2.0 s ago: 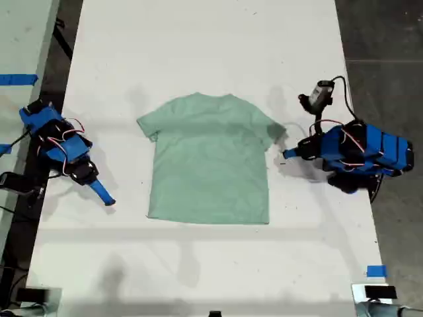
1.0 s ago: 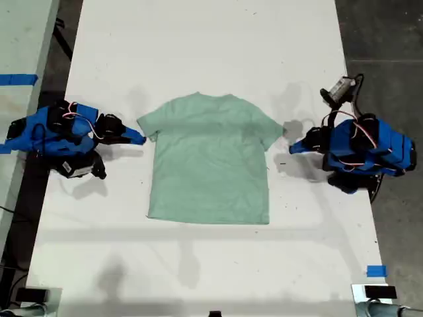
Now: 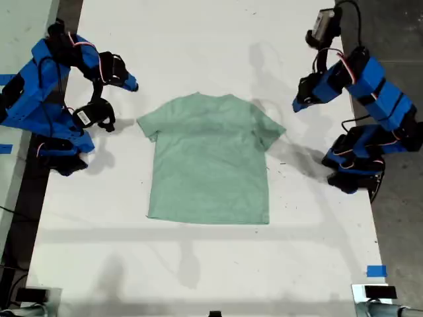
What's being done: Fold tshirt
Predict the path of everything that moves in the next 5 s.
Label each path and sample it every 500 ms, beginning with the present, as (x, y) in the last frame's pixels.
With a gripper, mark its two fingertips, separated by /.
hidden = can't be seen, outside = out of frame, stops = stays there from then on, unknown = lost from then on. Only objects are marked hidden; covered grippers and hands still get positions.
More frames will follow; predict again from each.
green t-shirt: (210, 157) (210, 157) (210, 157) (217, 156) (220, 153) (213, 157) (211, 157) (211, 157) (211, 157) (209, 156) (201, 152)
robot's left gripper: (134, 89)/(134, 89) (135, 89)/(140, 88) (135, 89)/(140, 88) (136, 90)/(142, 89) (136, 90)/(142, 90) (135, 92)/(141, 91) (135, 92)/(141, 91) (135, 89)/(146, 88) (148, 102)/(160, 102) (151, 118)/(163, 119) (150, 111)/(150, 111)
robot's right gripper: (297, 107)/(296, 107) (295, 112)/(279, 116) (292, 125)/(276, 129) (286, 127)/(280, 128) (290, 113)/(289, 113) (248, 116)/(247, 116) (224, 130)/(213, 134) (247, 115)/(233, 121) (278, 120)/(266, 124) (285, 122)/(275, 125) (287, 124)/(278, 128)

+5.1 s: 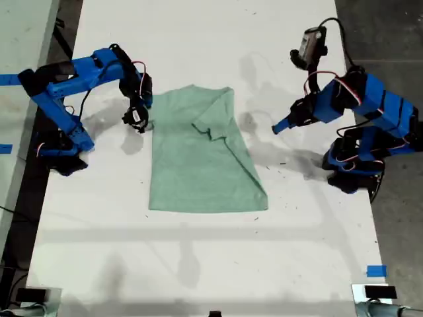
green t-shirt: (200, 151) (201, 151) (203, 153) (203, 153) (203, 152) (204, 152) (204, 152) (208, 151) (212, 150) (208, 150) (204, 150)
robot's left gripper: (147, 107)/(147, 107) (177, 99)/(178, 99) (197, 105)/(197, 105) (190, 111)/(200, 113) (161, 141)/(173, 143) (156, 152)/(168, 153) stops
robot's right gripper: (287, 125)/(278, 128) (289, 127)/(280, 130) (289, 130)/(280, 132) (282, 135)/(273, 139) (268, 150)/(254, 159) (263, 163)/(247, 173) (255, 170)/(243, 177) (258, 168)/(257, 169) (260, 166)/(260, 167) (237, 166)/(237, 167) (222, 171)/(207, 177)

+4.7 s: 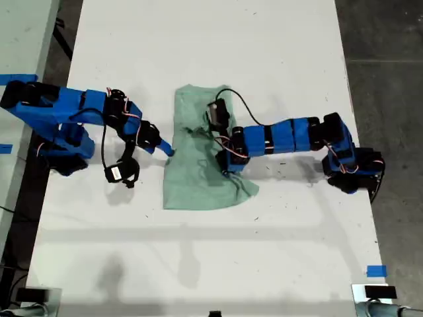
green t-shirt: (206, 150) (204, 149) (202, 149) (202, 149) (202, 149) (200, 149) (196, 149) (193, 148) stops
robot's left gripper: (155, 152)/(167, 154) (155, 152)/(167, 154) (156, 152)/(167, 152) (155, 153)/(167, 154) (154, 159)/(167, 160) (164, 169)/(174, 171) (153, 166)/(154, 166) (157, 159)/(158, 159) (184, 168)/(187, 168) (159, 156)/(174, 158) (145, 173)/(160, 176)
robot's right gripper: (229, 172)/(227, 173) (224, 167)/(210, 173) (227, 147)/(213, 151) (230, 147)/(218, 151) (234, 147)/(222, 152) (235, 146)/(224, 150) (238, 150)/(227, 155) (240, 149)/(229, 154) (241, 150)/(230, 154) (243, 153)/(232, 158) (240, 176)/(224, 182)

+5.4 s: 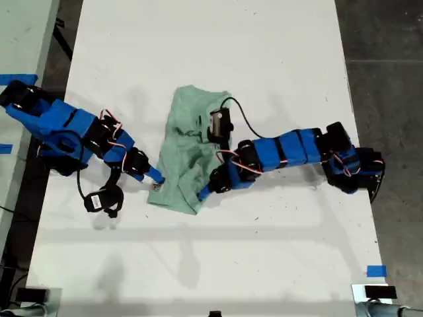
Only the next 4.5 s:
green t-shirt: (192, 148) (192, 148) (194, 157) (196, 167) (198, 173) (200, 160) (202, 149) stops
robot's left gripper: (144, 180)/(157, 182) (150, 192)/(162, 194) (154, 201)/(162, 204) (159, 208)/(160, 208) (171, 225)/(171, 225) (183, 173)/(184, 174) (189, 129)/(190, 130) (166, 87)/(183, 85) (136, 87)/(148, 82) (139, 151)/(139, 151)
robot's right gripper: (220, 190)/(204, 195) (207, 199)/(193, 204) (202, 205)/(193, 208) (205, 212)/(204, 213) (218, 228)/(217, 229) (213, 171)/(212, 171) (220, 139)/(219, 139) (252, 95)/(232, 97) (304, 109)/(291, 108) (295, 153)/(294, 153)

